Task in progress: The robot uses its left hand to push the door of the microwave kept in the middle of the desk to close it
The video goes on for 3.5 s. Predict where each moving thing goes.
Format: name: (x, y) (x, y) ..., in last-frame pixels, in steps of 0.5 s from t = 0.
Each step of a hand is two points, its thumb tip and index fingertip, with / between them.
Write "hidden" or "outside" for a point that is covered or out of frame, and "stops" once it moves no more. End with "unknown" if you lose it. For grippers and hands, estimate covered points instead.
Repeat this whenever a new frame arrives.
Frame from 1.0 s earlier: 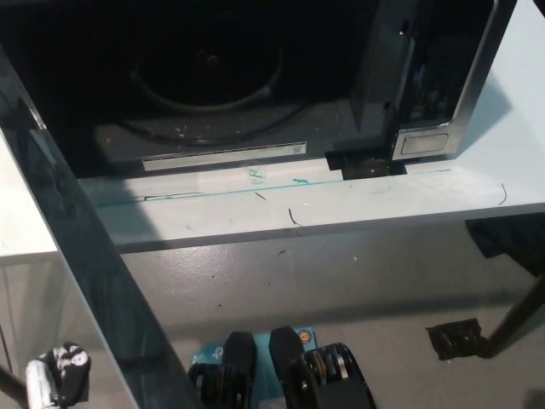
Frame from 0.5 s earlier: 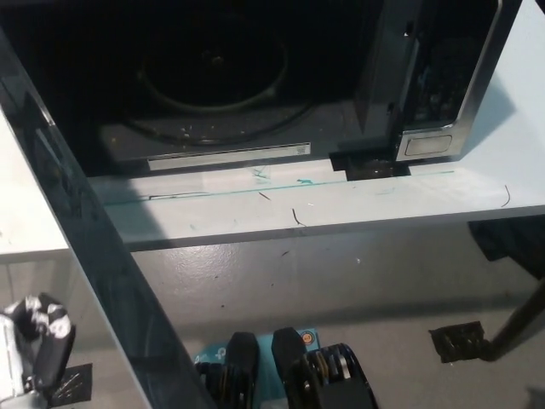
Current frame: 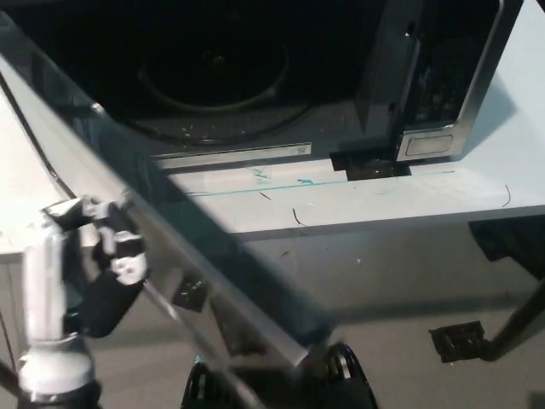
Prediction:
black glass microwave door: (158, 230) (230, 153) (216, 100) (213, 84) (198, 78) (206, 78) stops
left robot hand: (115, 206)/(109, 249) (223, 170)/(205, 209) (216, 105)/(196, 134) (216, 87)/(194, 111) (177, 70)/(158, 95) (157, 218)/(139, 254) (126, 320)/(114, 350) (99, 353)/(89, 382)

